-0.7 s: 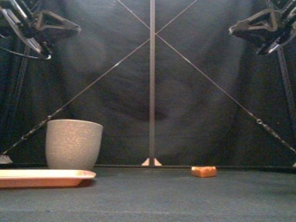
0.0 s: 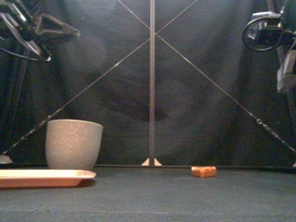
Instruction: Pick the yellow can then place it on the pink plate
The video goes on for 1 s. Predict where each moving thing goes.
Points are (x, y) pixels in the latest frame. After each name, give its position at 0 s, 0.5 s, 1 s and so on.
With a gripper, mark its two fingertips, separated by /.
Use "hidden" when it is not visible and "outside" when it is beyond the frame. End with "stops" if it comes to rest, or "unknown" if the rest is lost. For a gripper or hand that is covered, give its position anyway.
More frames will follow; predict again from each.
left gripper: (80, 33)/(78, 36) (81, 37)/(80, 39) (83, 39)/(81, 41)
right gripper: (284, 91)/(279, 91) (286, 113)/(280, 112) (292, 140)/(288, 138)

